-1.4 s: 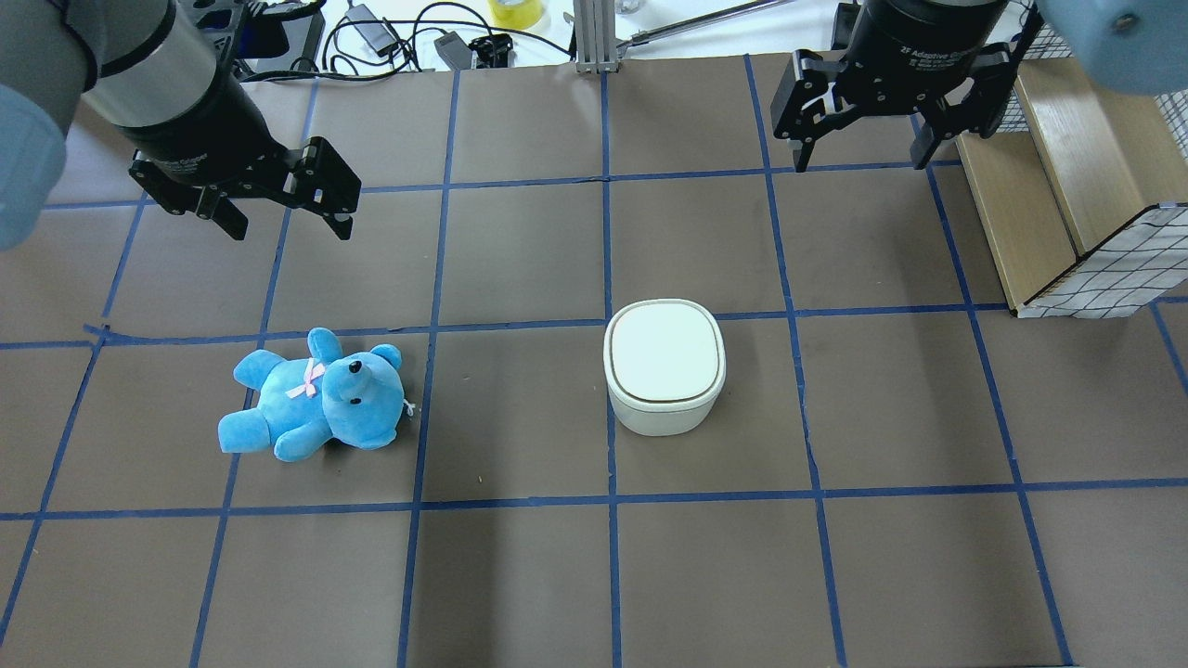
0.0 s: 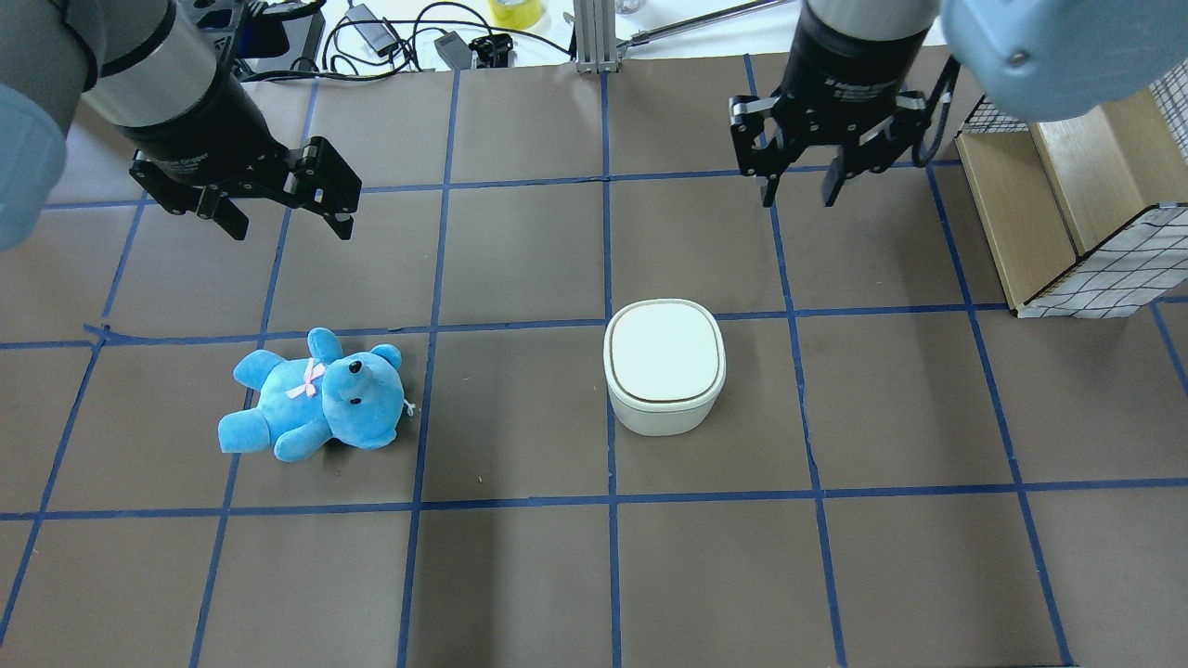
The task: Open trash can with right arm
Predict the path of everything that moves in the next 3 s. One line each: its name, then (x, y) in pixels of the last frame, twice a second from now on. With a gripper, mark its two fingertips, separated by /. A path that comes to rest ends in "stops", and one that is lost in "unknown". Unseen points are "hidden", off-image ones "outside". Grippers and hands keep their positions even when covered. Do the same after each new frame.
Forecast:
white trash can lid: (663, 349) (663, 349) (663, 349) (663, 349) (663, 350) (649, 341) (639, 334)
right gripper: (767, 204)/(828, 204) (715, 282)/(738, 282) (693, 342)/(701, 342) (687, 363)/(695, 363) (687, 367)/(694, 367) (679, 312)/(713, 312) (730, 201)/(834, 197)

